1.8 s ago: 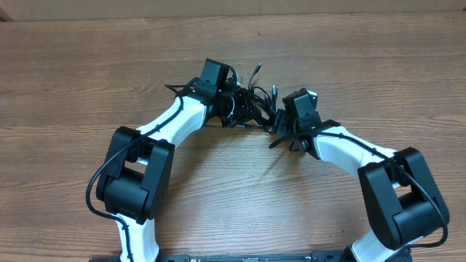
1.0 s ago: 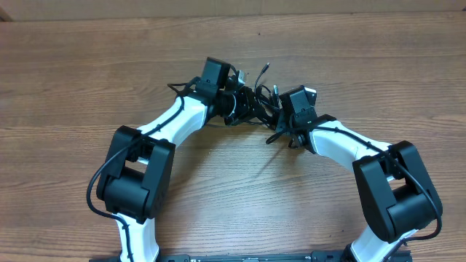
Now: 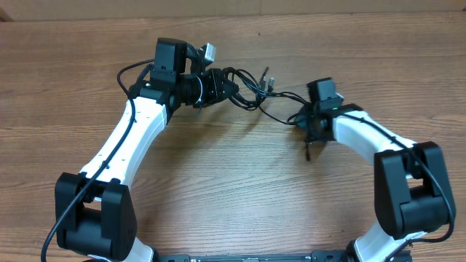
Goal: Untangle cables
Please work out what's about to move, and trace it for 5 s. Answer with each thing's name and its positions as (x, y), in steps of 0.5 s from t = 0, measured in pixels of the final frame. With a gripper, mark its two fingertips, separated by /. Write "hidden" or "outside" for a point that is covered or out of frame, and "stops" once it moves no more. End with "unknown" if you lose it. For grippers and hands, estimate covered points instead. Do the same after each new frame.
black cable with silver plugs: (249, 90) (250, 99) (251, 108) (249, 107) (247, 106) (245, 106) (242, 105) (240, 106) (258, 108) (253, 108) (250, 109)
black cable: (261, 97) (260, 98) (259, 98) (261, 105) (261, 111) (254, 111) (247, 112) (242, 114) (255, 114) (248, 116) (245, 118)
thin black cable: (267, 102) (268, 106) (269, 110) (264, 118) (260, 126) (254, 128) (248, 131) (244, 131) (250, 127) (248, 124) (245, 125)
robot's left gripper: (235, 88)/(235, 88) (217, 81)/(217, 81) (232, 87)/(232, 87) (235, 90)/(235, 90) (238, 94)/(238, 94) (234, 93)/(234, 93) (234, 94)/(234, 94) (227, 90)/(227, 90) (253, 104)/(253, 104) (255, 120)/(255, 120) (259, 122)/(259, 122)
robot's right gripper: (306, 125)/(316, 131) (339, 124)/(348, 137) (331, 143)/(342, 155) (291, 123)/(307, 125) (261, 121)/(283, 104) (263, 119)/(278, 105) (261, 121)/(261, 121) (255, 125)/(255, 125) (258, 113)/(258, 113) (258, 101)/(258, 101) (253, 103)/(253, 103)

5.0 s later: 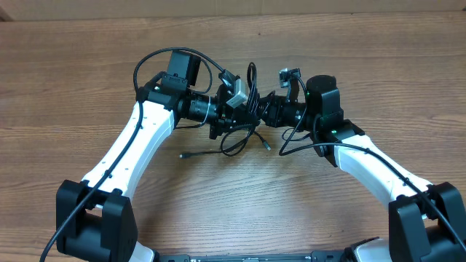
black cable with silver plugs: (250, 109) (252, 112) (255, 114) (260, 118) (260, 119) (260, 119) (257, 118) (257, 117) (251, 115) (248, 116) (246, 113)
black cable: (245, 118) (245, 119) (248, 121) (254, 125) (255, 125) (254, 125) (253, 124) (252, 124) (245, 123) (242, 125) (241, 123)
thin black cable: (245, 125) (247, 125) (251, 125) (257, 127) (257, 127) (256, 127) (255, 126) (255, 126) (249, 124) stops
robot's right gripper: (253, 103)/(253, 103) (251, 100)/(260, 101) (263, 117)/(282, 125) (278, 116)/(304, 108) (279, 110)/(304, 93) (277, 99)/(300, 83) (264, 99)/(285, 79) (264, 91)/(287, 70) (249, 94)/(272, 70) (252, 98)/(277, 79) (257, 137)/(276, 124)

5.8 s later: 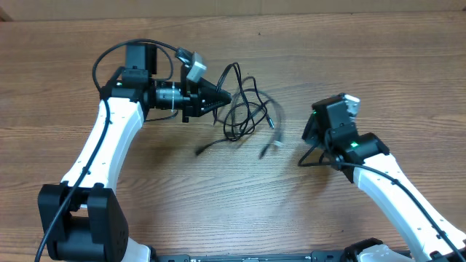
black cable with silver plugs: (242, 105) (247, 111) (247, 111) (247, 111) (248, 111) (237, 91) (224, 66) (210, 41) (173, 48) (130, 62) (93, 71)
black cable: (240, 117) (242, 124) (242, 124) (242, 124) (242, 124) (256, 122) (274, 120) (291, 117) (306, 118) (321, 119) (332, 120)
thin black cable: (250, 119) (247, 123) (247, 123) (247, 123) (247, 123) (261, 123) (280, 123) (298, 122) (311, 125) (323, 129) (332, 132)
robot's left gripper: (229, 96)/(230, 99) (232, 97)/(234, 102) (238, 81)/(254, 95) (245, 89)/(256, 95) (263, 97)/(263, 97) (258, 75)/(258, 75) (260, 60)/(260, 61) outside outside (57, 9)/(57, 9) (67, 19)/(67, 19)
robot's right gripper: (314, 124)/(336, 133) (313, 120)/(340, 133) (309, 121)/(336, 134) (309, 120)/(336, 134) (298, 118)/(329, 133) (272, 95)/(298, 106) (248, 100)/(271, 108) (320, 117)/(340, 133) (385, 127)/(400, 152) (380, 126)/(396, 155) (379, 125)/(395, 155)

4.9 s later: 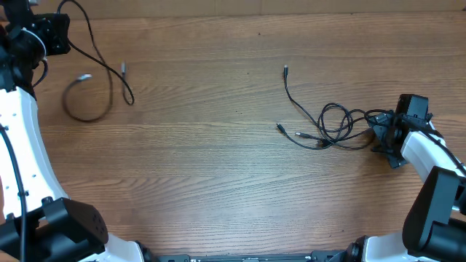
black cable with silver plugs: (96, 73) (79, 65) (76, 66) (73, 66) stops
black cable: (332, 120) (332, 120) (332, 120) (332, 120) (332, 120) (332, 120) (332, 120) (324, 118) (298, 113) (250, 113) (252, 114)
thin black cable: (332, 132) (332, 132) (332, 132) (332, 132) (332, 132) (332, 132) (332, 132) (324, 132) (300, 131) (261, 128) (261, 127)
robot's left gripper: (67, 19)/(67, 19) outside outside (55, 80)/(66, 74) (27, 51)/(57, 30) (126, 35)/(152, 21) (219, 54)/(250, 53) (197, 56)/(228, 52) (175, 57)/(206, 50) (168, 59)/(196, 48) (232, 56)/(261, 55)
robot's right gripper: (379, 125)/(396, 155) (379, 125)/(395, 155) (379, 125)/(395, 155) (379, 125)/(395, 155) (379, 125)/(395, 155) (379, 125)/(395, 155) (379, 125)/(395, 155) (354, 108)/(365, 137) (260, 99)/(268, 106) (270, 104)/(294, 120) (321, 93)/(349, 116)

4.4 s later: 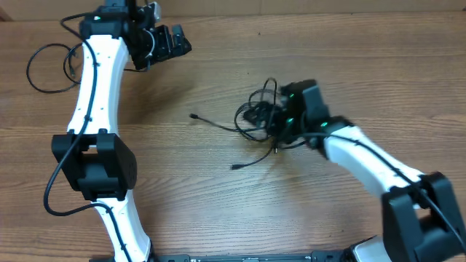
black cable: (249, 113) (252, 114) (252, 114) (252, 114) (253, 113) (256, 96) (261, 59) (264, 48) (264, 28) (227, 25) (180, 28)
thin black cable: (261, 128) (261, 127) (261, 127) (261, 127) (262, 127) (261, 120) (250, 107) (253, 110) (249, 95) (261, 93) (278, 97)
robot's left gripper: (162, 59)/(191, 48) (221, 56)/(248, 54) (251, 76)/(281, 75) (261, 86)/(277, 81) (284, 91)/(284, 91) (277, 42)/(277, 42) outside outside outside outside outside
robot's right gripper: (253, 114)/(273, 126) (318, 92)/(346, 115) (324, 98)/(353, 121) (324, 98)/(353, 121) (324, 98)/(353, 121) (324, 98)/(353, 121) (314, 93)/(341, 116) (261, 107)/(288, 123) (241, 90)/(272, 95) (270, 79)/(274, 80) (325, 102)/(325, 102)

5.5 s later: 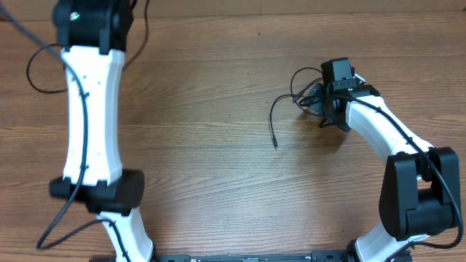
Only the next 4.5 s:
black cable: (133, 31) (176, 36) (130, 47) (145, 52) (177, 33) (164, 42) (176, 54) (183, 64) (169, 62) (178, 69)
robot's left gripper: outside outside outside outside outside (133, 24)/(133, 24) (157, 67)/(157, 67) (136, 63)/(161, 45) (122, 59)/(154, 43) (139, 100)/(170, 89)

